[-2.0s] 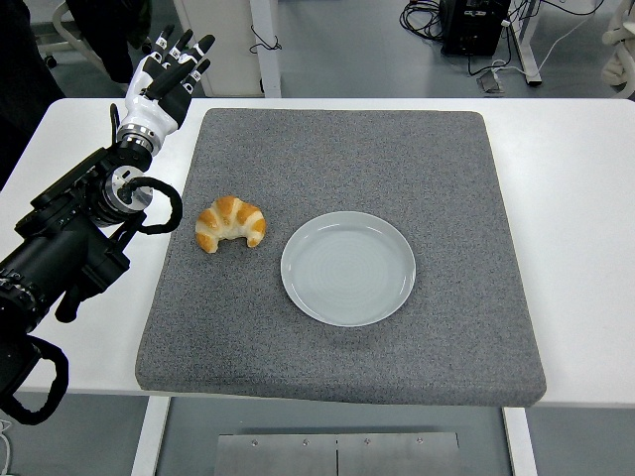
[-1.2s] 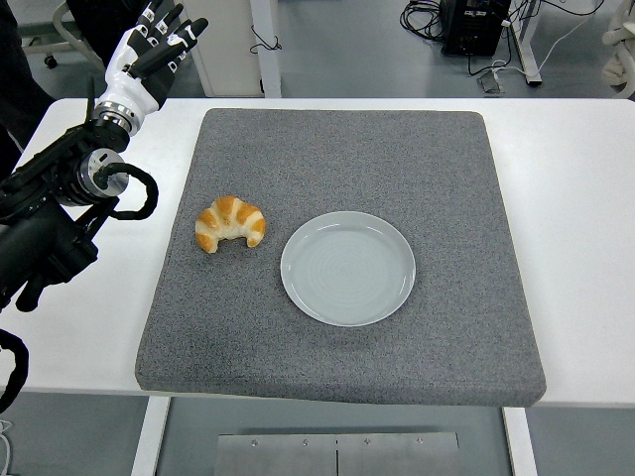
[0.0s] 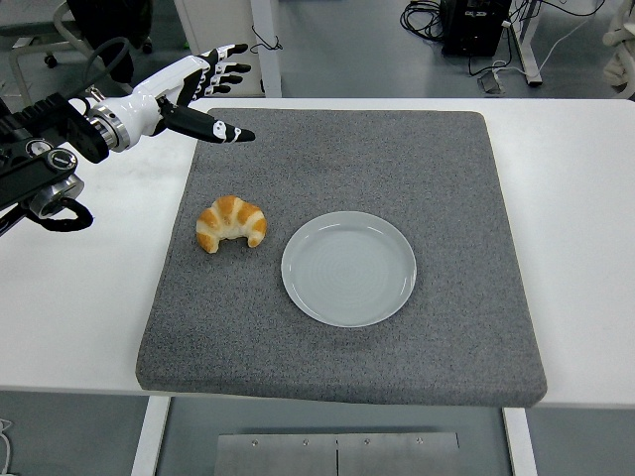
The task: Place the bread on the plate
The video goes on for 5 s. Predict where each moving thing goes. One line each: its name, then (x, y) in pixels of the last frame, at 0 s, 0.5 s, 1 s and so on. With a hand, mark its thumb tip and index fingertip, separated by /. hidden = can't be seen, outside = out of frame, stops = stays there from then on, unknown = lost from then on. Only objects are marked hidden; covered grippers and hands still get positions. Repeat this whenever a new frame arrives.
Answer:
croissant: (230, 222) (230, 222) (230, 222) (230, 222) (230, 222) (230, 222) (231, 221) (231, 205) (235, 153) (282, 127) (332, 146)
black and white robot hand: (255, 137)/(248, 47) (240, 171)/(252, 76) (227, 220)/(256, 134) (222, 237)/(252, 155) (227, 242)/(254, 163) (231, 244)/(256, 168) (231, 242)/(254, 180) (236, 224)/(255, 187) (238, 173)/(259, 134) (284, 151)/(311, 107) (331, 168)/(365, 128)

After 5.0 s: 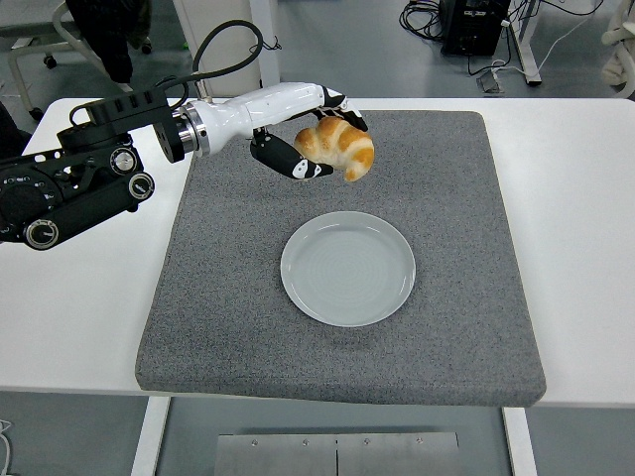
croissant: (334, 148) (371, 177) (381, 207) (376, 235) (363, 254) (348, 265) (344, 273) stops
black and white robot hand: (333, 170)/(367, 130) (366, 199)/(410, 159) (376, 228)/(425, 192) (372, 252)/(420, 220) (361, 269)/(406, 238) (345, 278)/(390, 248) (343, 286)/(387, 255) (341, 290)/(389, 248) (347, 292)/(402, 224) (354, 262)/(398, 171) (342, 195)/(353, 94)

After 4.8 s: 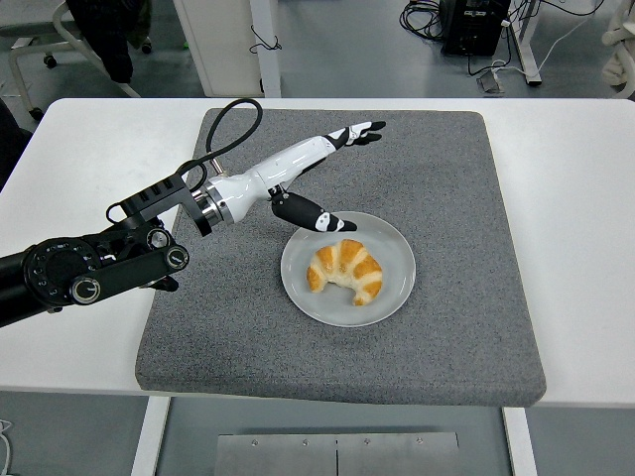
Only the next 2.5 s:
black and white robot hand: (357, 227)/(386, 124) (322, 151)/(310, 54) (285, 98)/(244, 20) (252, 74)/(202, 19) (226, 65)/(176, 30) (211, 62)/(163, 39)

